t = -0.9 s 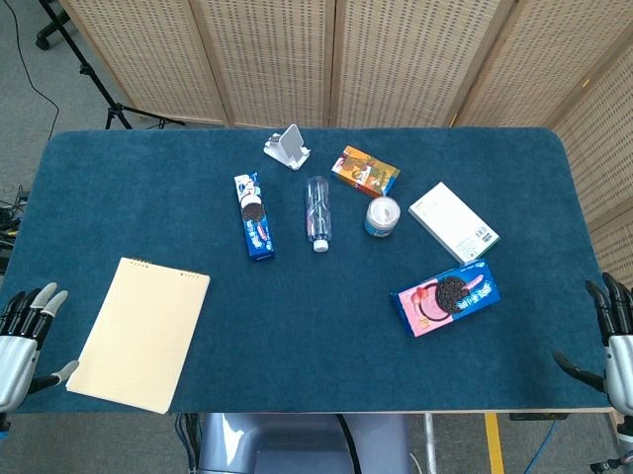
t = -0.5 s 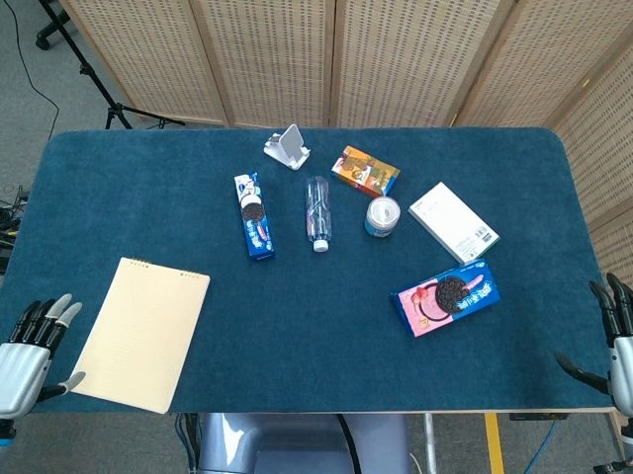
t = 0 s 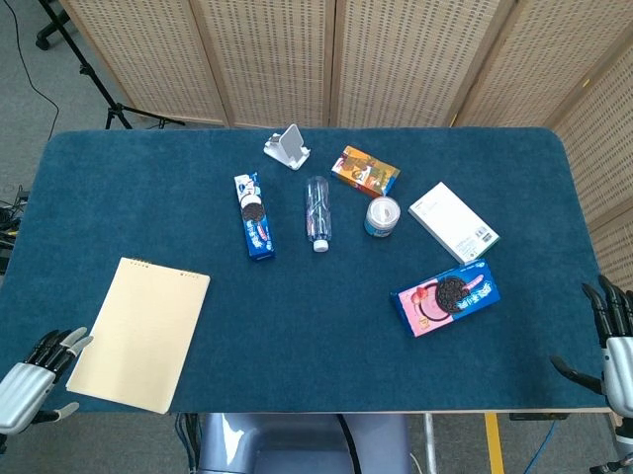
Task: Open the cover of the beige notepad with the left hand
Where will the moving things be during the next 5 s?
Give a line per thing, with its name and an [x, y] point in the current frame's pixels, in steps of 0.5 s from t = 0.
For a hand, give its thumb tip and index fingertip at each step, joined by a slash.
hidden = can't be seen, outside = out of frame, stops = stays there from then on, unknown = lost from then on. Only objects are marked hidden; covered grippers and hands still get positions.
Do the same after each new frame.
left robot hand: [78, 404]/[92, 338] [90, 408]/[107, 348] [98, 400]/[115, 346] [102, 394]/[119, 347] [103, 392]/[120, 355] [103, 389]/[121, 361] [102, 388]/[120, 364] [99, 389]/[114, 376] [95, 387]/[107, 383] [96, 386]/[107, 382] [103, 357]/[113, 355]

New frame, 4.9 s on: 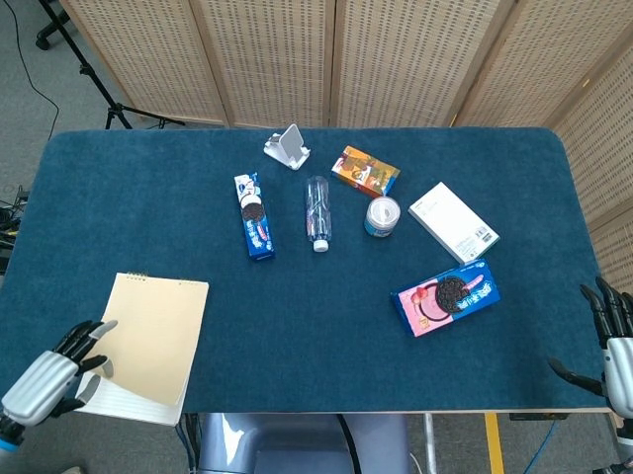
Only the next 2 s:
beige spiral notepad: [143, 348] [142, 332] [146, 307] [155, 285] [158, 286]
left robot hand: [99, 376]/[110, 374] [119, 282]/[128, 278] [139, 211]/[139, 184] [139, 205]/[125, 138] [125, 229]/[106, 150]

